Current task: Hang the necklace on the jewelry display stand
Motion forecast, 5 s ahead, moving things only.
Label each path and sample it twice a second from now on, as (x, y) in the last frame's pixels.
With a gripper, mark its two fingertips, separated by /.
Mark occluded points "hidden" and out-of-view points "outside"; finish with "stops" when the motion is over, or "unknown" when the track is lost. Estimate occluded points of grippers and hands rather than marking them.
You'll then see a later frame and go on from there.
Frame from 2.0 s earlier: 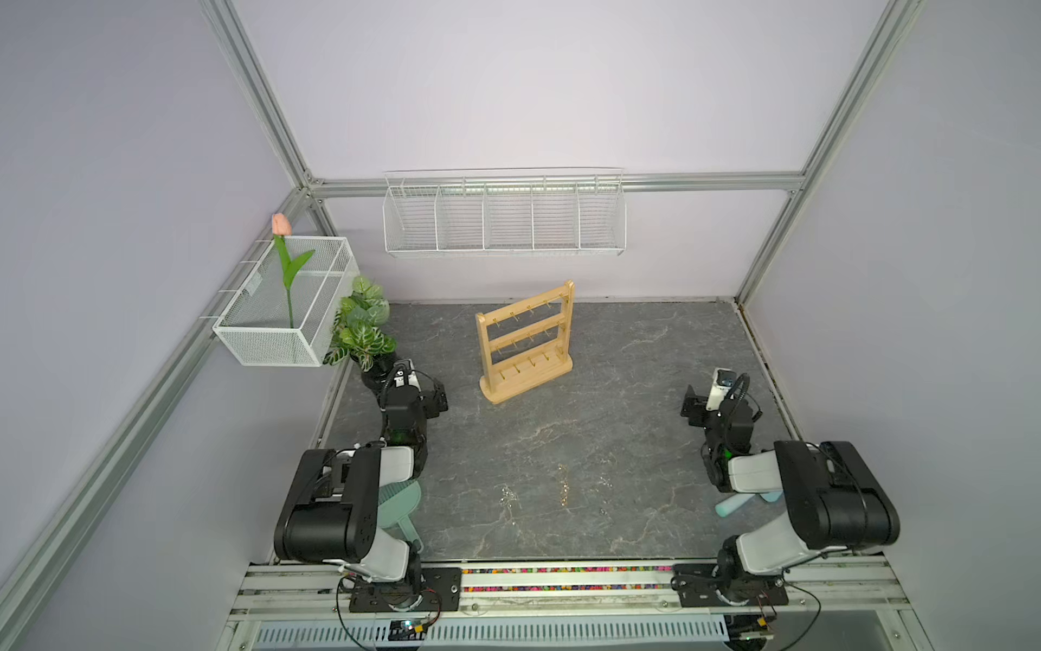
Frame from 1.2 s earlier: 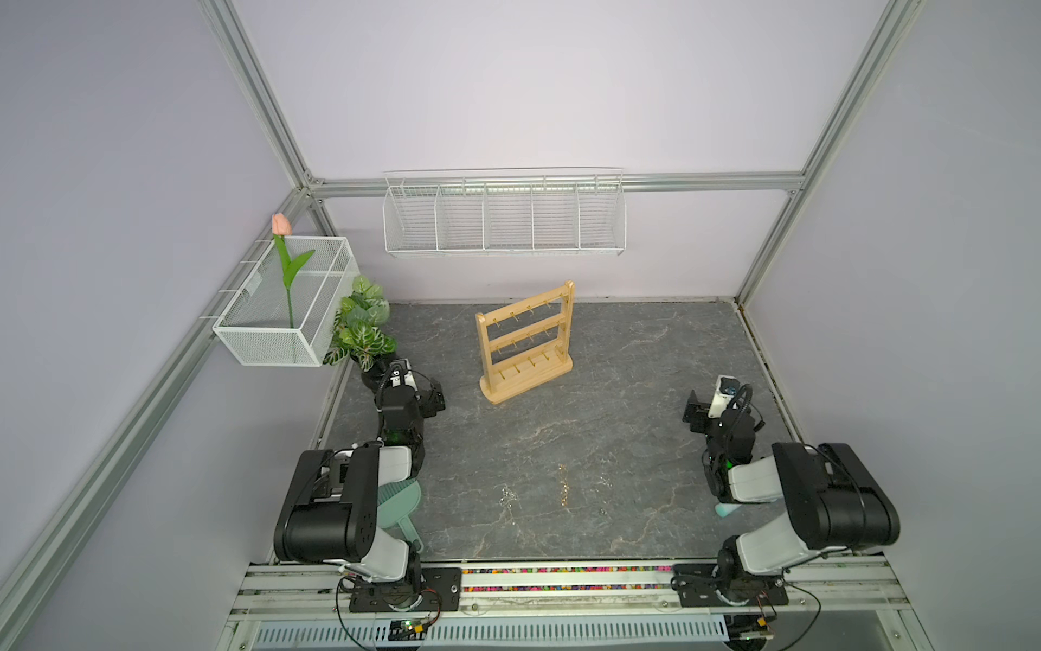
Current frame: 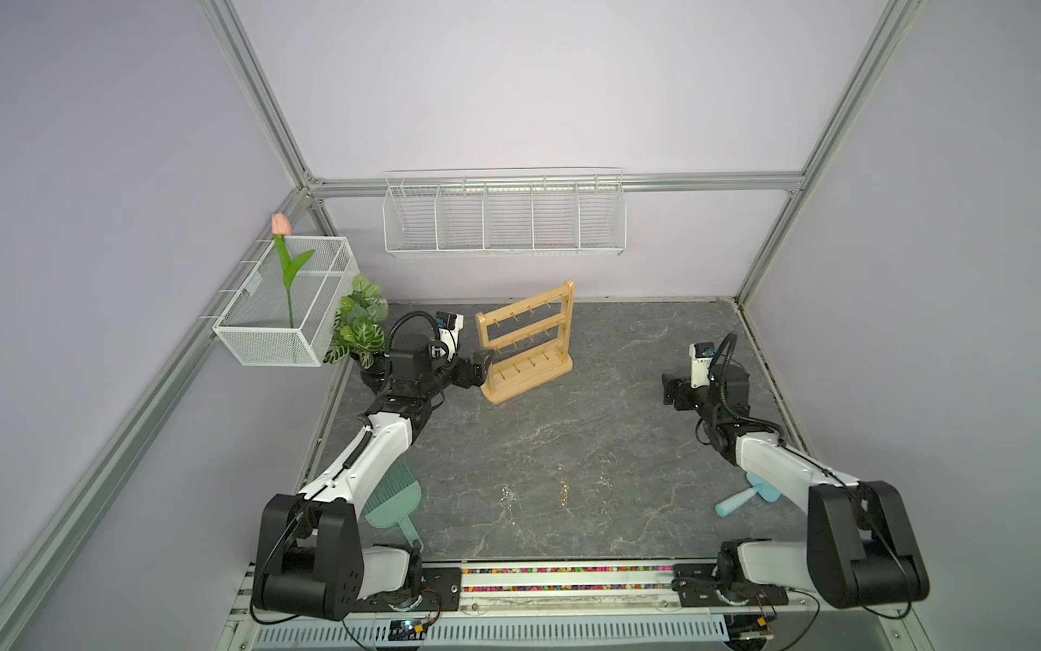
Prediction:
wooden jewelry display stand: (527, 347) (528, 347) (538, 349) (561, 354) (575, 359) stops
robot's left gripper: (461, 345)/(492, 353) (480, 339)/(493, 344) (485, 334)/(495, 338) (515, 335)/(523, 341) (524, 337)/(540, 348) (494, 359)/(518, 368) (484, 460)/(504, 457) (498, 487)/(510, 484) (498, 492)/(506, 490) stops

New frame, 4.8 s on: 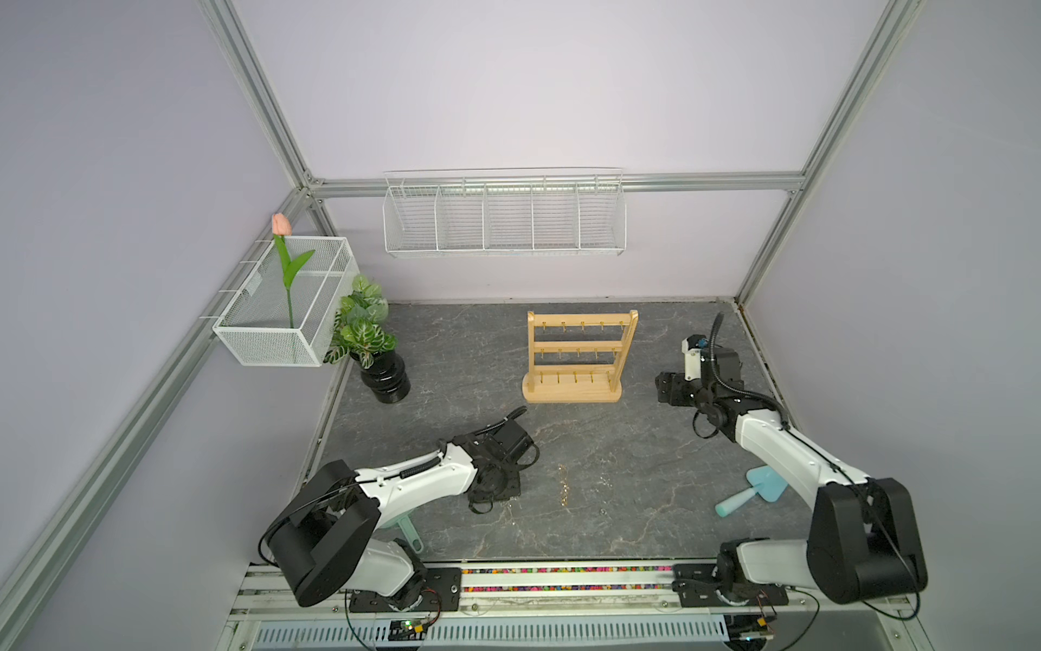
robot's left gripper: (501, 493)/(504, 492) (502, 492)/(502, 492) (500, 479)/(500, 479) (503, 459)/(503, 459) (505, 480)/(516, 478) (501, 485)/(510, 484) (501, 485)/(506, 485) (503, 486)/(508, 486) (505, 485)/(505, 485) (504, 481)/(504, 481) (505, 463)/(505, 463)
robot's right gripper: (656, 378)/(688, 379) (656, 378)/(688, 379) (655, 378)/(686, 379) (629, 390)/(655, 386) (601, 420)/(621, 413) (577, 436)/(595, 428) (575, 432)/(591, 425) (572, 431)/(587, 423) (572, 430)/(587, 423) (555, 441)/(568, 432) (538, 468)/(549, 450)

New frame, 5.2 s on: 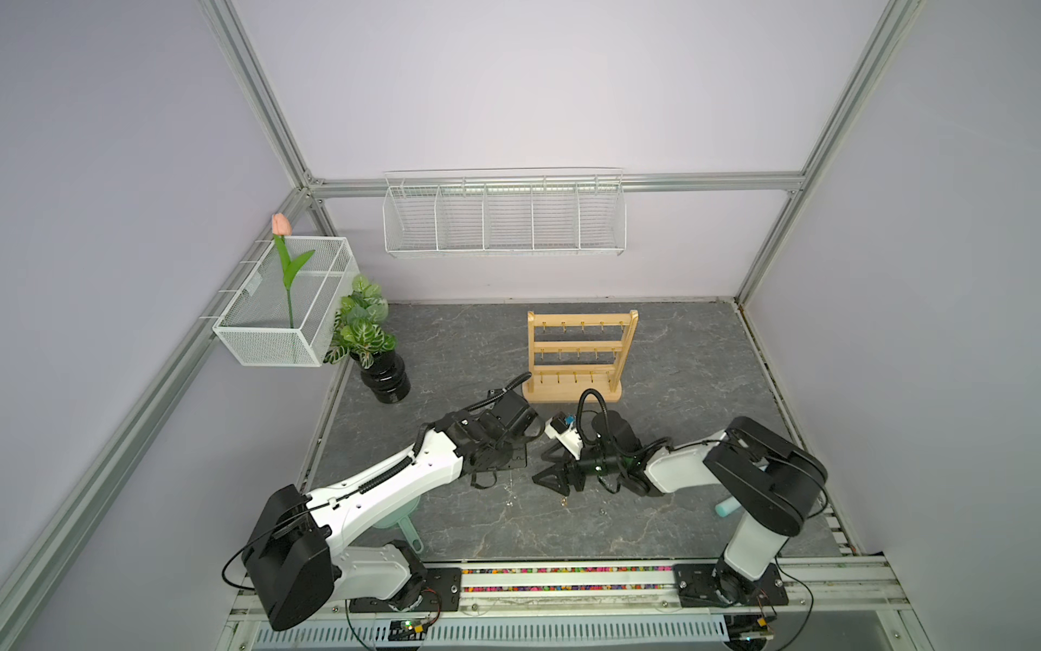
thin chain necklace: (509, 492) (509, 487) (509, 485) (509, 485) (509, 483) (506, 467) (507, 439) (517, 419) (527, 399) (525, 394) (523, 389)
robot's left gripper: (508, 454)/(509, 454) (509, 449)/(509, 449) (507, 447)/(508, 446) (506, 445)/(507, 445) (504, 443)/(505, 443) (492, 433)/(509, 430) (468, 400)/(490, 398) (503, 396)/(517, 397) (515, 380)/(527, 383) stops
robot's right gripper: (530, 478)/(538, 456) (506, 466)/(509, 451) (504, 465)/(506, 457) (501, 464)/(501, 461) (501, 464)/(501, 463) (494, 453)/(494, 452) (500, 409)/(500, 408) (516, 362)/(517, 362) stops

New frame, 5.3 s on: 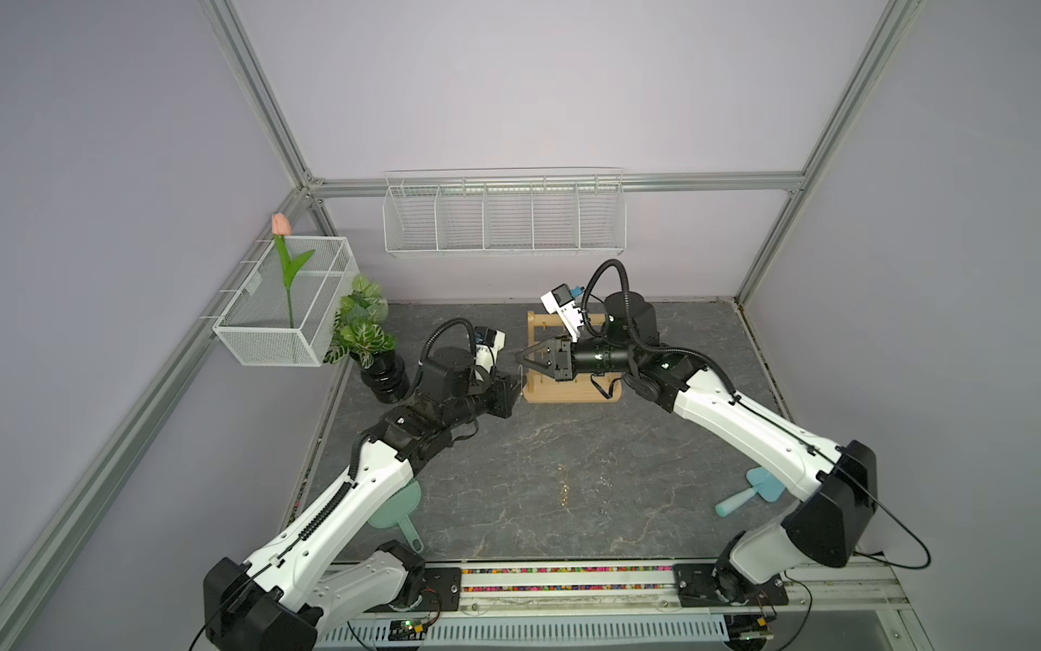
thin chain necklace: (522, 386) (521, 384) (531, 366) (547, 348) stops
robot's left gripper: (519, 378)/(525, 379) (518, 376)/(518, 376) (523, 349)/(523, 349) (538, 329)/(538, 329) (541, 321)/(541, 321) (537, 320)/(538, 320) (535, 327)/(536, 327) (539, 329)/(539, 329) stops
robot's right gripper: (517, 359)/(517, 358) (517, 360)/(517, 360) (534, 351)/(535, 351) (550, 330)/(551, 330) (550, 327)/(551, 327) (552, 321)/(553, 321) (549, 325)/(550, 325) stops

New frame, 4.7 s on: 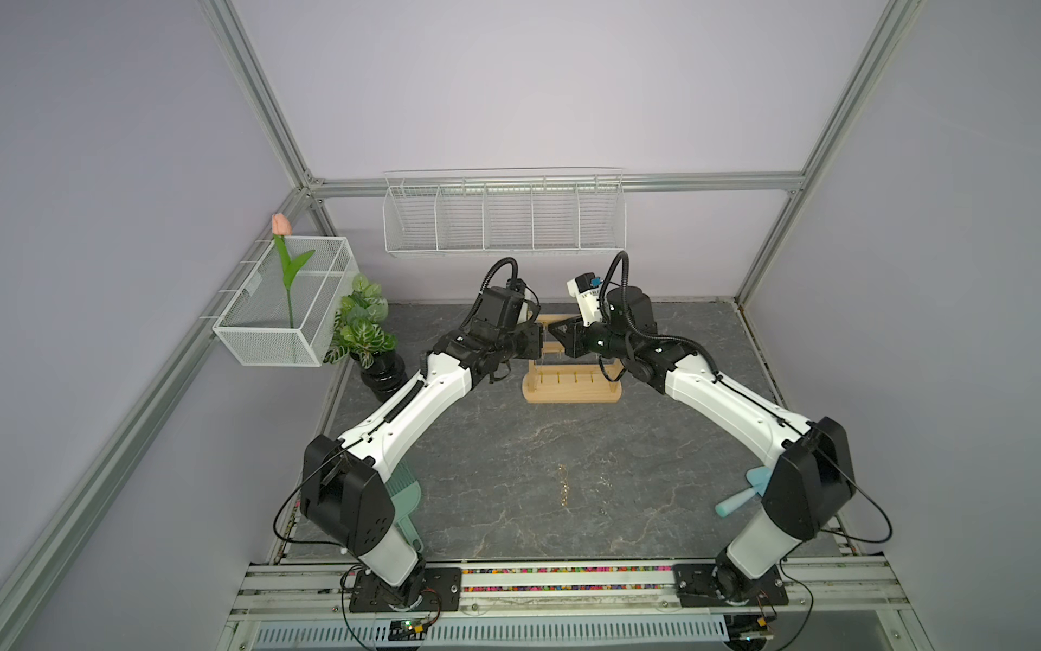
robot's right gripper: (549, 325)/(551, 325) (551, 334)/(558, 331) (552, 340)/(560, 336) (549, 327)/(560, 321) (561, 342)/(572, 335) (568, 379)/(578, 374) (557, 356)/(567, 352) (551, 344)/(560, 341) (548, 341)/(553, 339) stops

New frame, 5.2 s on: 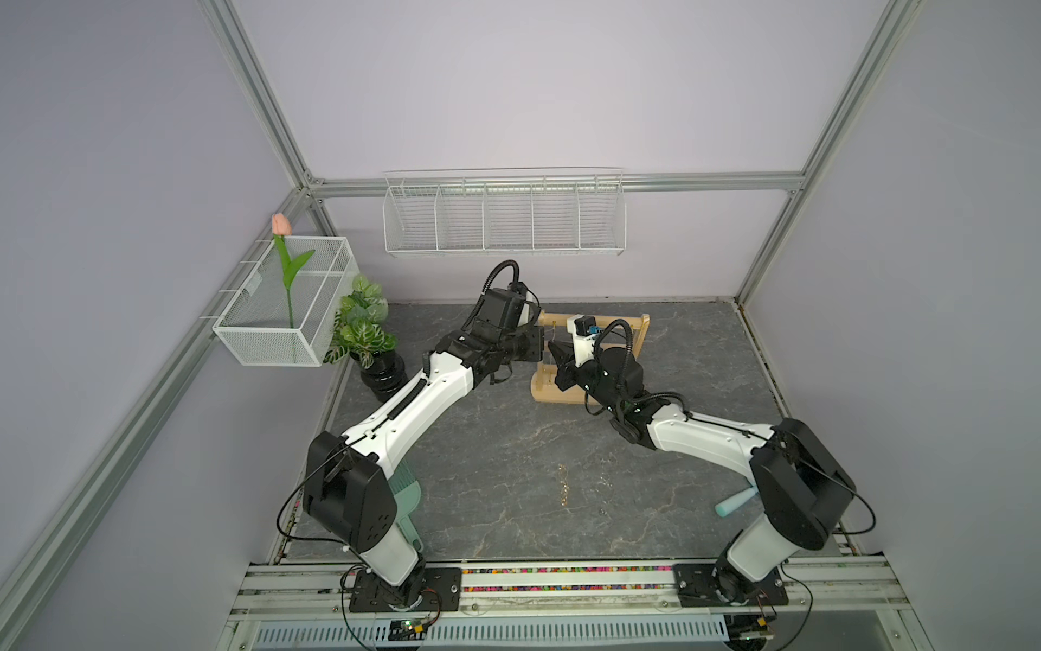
robot's left gripper: (538, 340)/(539, 340) (545, 341)/(546, 341) (550, 346)/(551, 346) (545, 348)/(545, 348) (543, 349)/(544, 349) (545, 347)/(545, 347) (541, 346)/(547, 346) (540, 348)/(548, 347) (538, 345)/(549, 345) (522, 384)/(535, 385) (551, 465)/(561, 466)
robot's right gripper: (548, 341)/(549, 341) (548, 340)/(549, 339) (556, 334)/(557, 334) (556, 337)/(557, 337) (559, 337)/(560, 337) (558, 337)/(558, 337) (557, 337)/(560, 336) (554, 339)/(562, 337) (556, 346)/(569, 341) (568, 366)/(587, 357) (600, 439)/(617, 434)

